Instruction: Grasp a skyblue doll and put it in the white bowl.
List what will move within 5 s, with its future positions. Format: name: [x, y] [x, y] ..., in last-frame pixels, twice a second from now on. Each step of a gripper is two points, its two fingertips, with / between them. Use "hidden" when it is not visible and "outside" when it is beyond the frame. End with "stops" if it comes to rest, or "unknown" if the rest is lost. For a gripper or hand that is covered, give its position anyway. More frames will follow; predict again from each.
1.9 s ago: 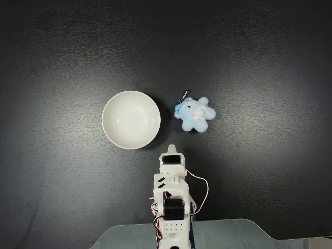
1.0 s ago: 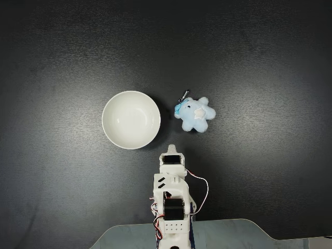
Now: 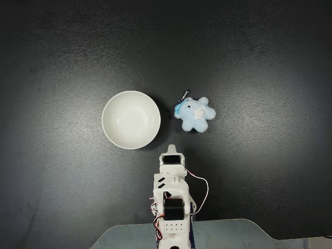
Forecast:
white robot gripper: [172, 145]/[172, 147] [172, 145]/[172, 147] [172, 145]/[172, 147] [171, 144]/[171, 146] [171, 147]/[171, 147] [183, 147]/[182, 148] [213, 134]/[213, 136] [220, 132]/[220, 134] [214, 133]/[215, 135] [204, 133]/[211, 136] [195, 129]/[208, 135]

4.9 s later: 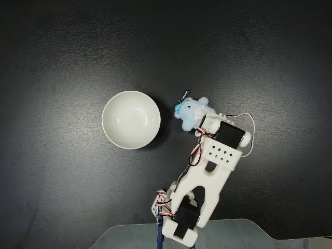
sky-blue plush doll: [195, 114] [195, 114] [195, 114] [195, 114] [195, 114] [191, 113] [189, 112] [193, 112] [206, 99] [212, 104] [174, 108]
white robot gripper: [196, 133]/[207, 136] [193, 109]/[213, 127] [189, 99]/[214, 123] [186, 106]/[211, 124] [186, 106]/[211, 119] [175, 105]/[203, 116] [170, 105]/[199, 114] [181, 107]/[200, 114] [201, 98]/[208, 104] [205, 97]/[211, 106] [163, 104]/[171, 112]

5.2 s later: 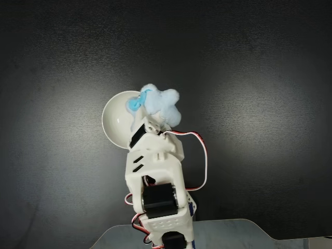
sky-blue plush doll: [155, 109] [117, 127] [117, 123] [121, 122] [129, 118] [132, 116] [134, 120] hidden [134, 120] stops
white robot gripper: [142, 106]/[151, 115] [103, 126]/[115, 132] [105, 123]/[116, 129] [111, 122]/[121, 128] [119, 117]/[128, 123] [111, 106]/[131, 121] [98, 89]/[131, 116] [103, 59]/[136, 99] [158, 80]/[166, 101] [167, 134]/[168, 137] [170, 154]/[170, 155]

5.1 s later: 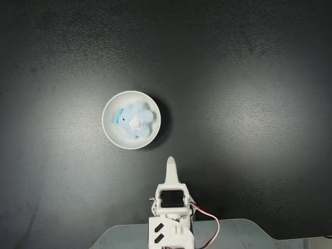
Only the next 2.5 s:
white robot gripper: [171, 157]/[171, 158] [171, 152]/[171, 153] [171, 147]/[171, 148] stops

